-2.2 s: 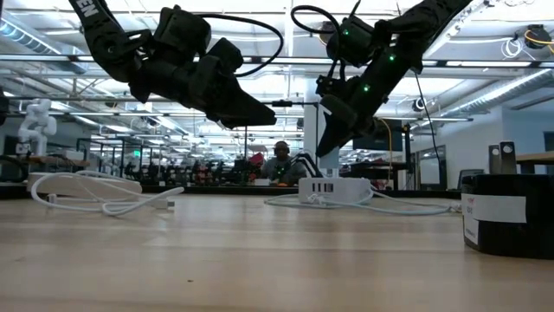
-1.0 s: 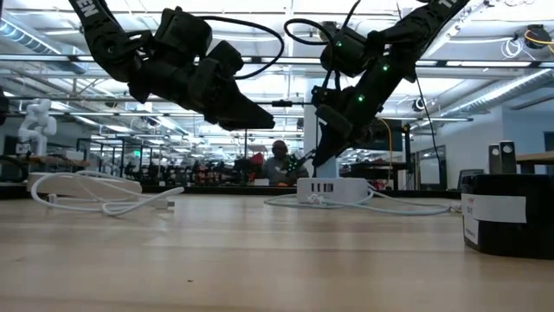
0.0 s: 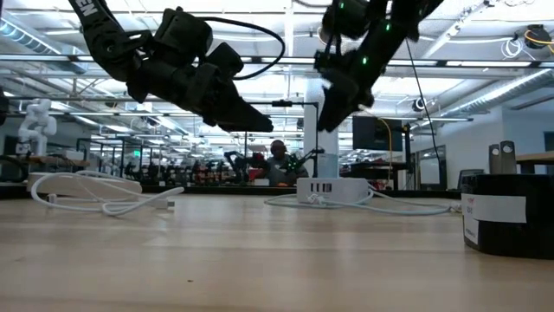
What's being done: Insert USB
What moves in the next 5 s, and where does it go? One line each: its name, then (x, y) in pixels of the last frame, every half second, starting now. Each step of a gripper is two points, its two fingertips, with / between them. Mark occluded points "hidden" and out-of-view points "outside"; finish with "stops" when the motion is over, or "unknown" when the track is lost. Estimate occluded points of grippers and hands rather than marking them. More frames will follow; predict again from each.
white USB cable: (357, 204) (357, 204) (357, 204) (355, 204) (352, 204) (345, 205) (326, 207) (315, 208) stops
robot's left gripper: (269, 127)/(267, 123) (269, 128)/(267, 124) (265, 136)/(263, 133) (248, 156)/(251, 158) (268, 185)/(270, 188) (233, 205)/(231, 208) (208, 203)/(208, 203) (228, 171)/(227, 171) (231, 181)/(230, 181) (261, 101)/(261, 100) (202, 62)/(201, 61)
robot's right gripper: (317, 127)/(326, 129) (342, 112)/(342, 124) (392, 156)/(390, 155) (386, 180)/(386, 181) (381, 173)/(381, 173) (388, 155)/(388, 155) (335, 134)/(335, 134) (328, 156)/(328, 156) (331, 164)/(331, 164) (300, 119)/(301, 120) (256, 158)/(256, 158)

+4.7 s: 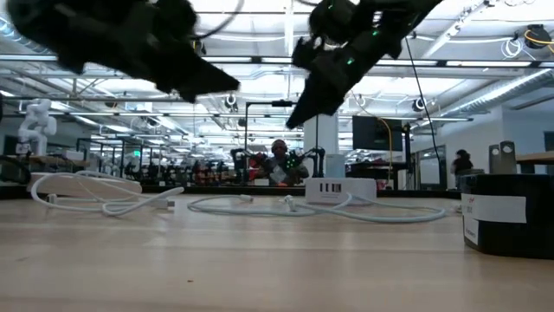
white USB cable: (317, 209) (317, 209) (317, 209) (309, 197) (302, 186) (307, 182) (315, 180) (319, 182) stops
robot's left gripper: (235, 82)/(235, 81) (199, 61)/(198, 60) (197, 70)/(197, 69) (197, 70)/(197, 69) (196, 75)/(196, 75) (198, 67)/(198, 67) stops
robot's right gripper: (285, 126)/(285, 127) (242, 175)/(242, 173) (234, 204)/(233, 201) (237, 153)/(237, 153) (277, 112)/(277, 112) (317, 117)/(317, 117) (317, 123)/(317, 123) (326, 133)/(326, 133) (325, 134)/(325, 134) (321, 140)/(321, 140) (321, 138)/(321, 138)

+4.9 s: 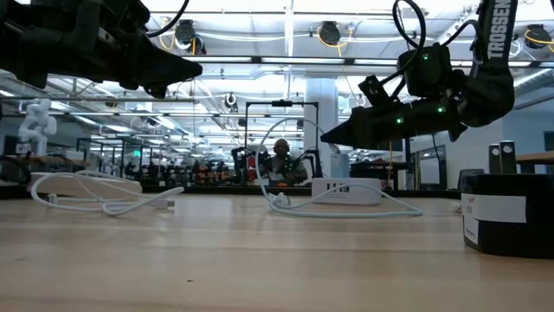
white USB cable: (322, 184) (323, 182) (336, 182) (332, 184) (325, 170) (315, 165) (306, 160) (293, 158) (287, 161) (286, 164) (287, 166)
robot's left gripper: (200, 68)/(200, 67) (201, 69)/(200, 69) (202, 74)/(202, 73) (203, 76)/(202, 75) (210, 70)/(210, 69) (238, 48)/(238, 46) (269, 44)/(269, 37) (275, 48)/(275, 48) (274, 55)/(274, 55) (273, 68)/(273, 68) (273, 68)/(273, 68)
robot's right gripper: (321, 138)/(321, 138) (318, 126)/(318, 126) (332, 130)/(332, 130) (323, 138)/(323, 138) (311, 90)/(311, 90) (271, 63)/(271, 63) (267, 61)/(267, 61) (266, 66)/(266, 66) (280, 79)/(281, 82) (279, 78)/(282, 84) (270, 94)/(274, 99)

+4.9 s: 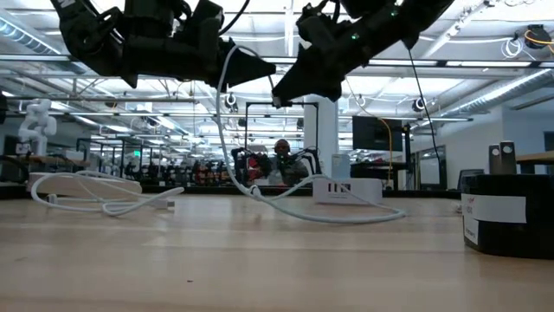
white power strip: (347, 192) (347, 192) (347, 192) (347, 192) (348, 192) (350, 192) (349, 192) (350, 192) (365, 192) (362, 192) (360, 192)
light blue USB charger: (340, 166) (340, 166) (340, 166) (340, 166) (341, 166) (343, 166) (342, 167) (343, 167) (358, 166) (353, 166) (351, 166)
white USB cable: (287, 166) (287, 166) (290, 168) (316, 174) (351, 179) (358, 183) stops
robot's left gripper: (273, 68)/(273, 68) (273, 70)/(273, 70) (273, 69)/(273, 69) (304, 90)/(304, 90) (331, 103)/(331, 103) (345, 118)/(345, 118) (342, 120)/(342, 120) (340, 123)/(341, 123) (346, 115)/(351, 113) (342, 113)/(343, 113) (338, 112)/(338, 112)
robot's right gripper: (271, 92)/(276, 98) (268, 93)/(269, 94) (271, 96)/(271, 96) (307, 126)/(307, 126) (334, 139)/(334, 139) (344, 148)/(344, 148) (344, 150)/(344, 150) (342, 154)/(342, 154) (350, 157)/(350, 157) (346, 136)/(347, 136) (348, 130)/(352, 132)

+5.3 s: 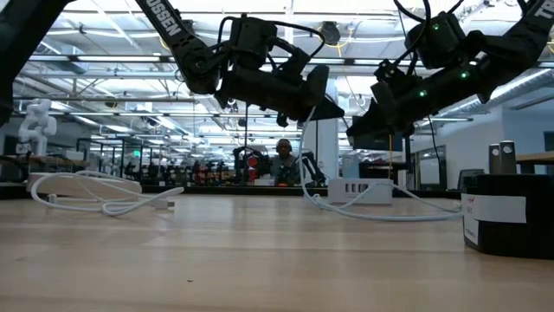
robot's left gripper: (339, 109)/(339, 109) (338, 116)/(338, 116) (338, 117)/(338, 117) (338, 117)/(338, 117) (342, 115)/(342, 115) (345, 109)/(345, 109) (345, 109)/(345, 109) (346, 107)/(346, 107) (341, 98)/(341, 98) (331, 113)/(331, 113) (329, 115)/(329, 115)
robot's right gripper: (346, 133)/(348, 134) (344, 146)/(344, 146) (348, 147)/(348, 147) (351, 153)/(351, 153) (353, 155)/(353, 155) (356, 161)/(356, 161) (361, 153)/(361, 153) (358, 119)/(359, 121) (345, 118)/(346, 118) (338, 142)/(338, 142) (339, 147)/(339, 147)

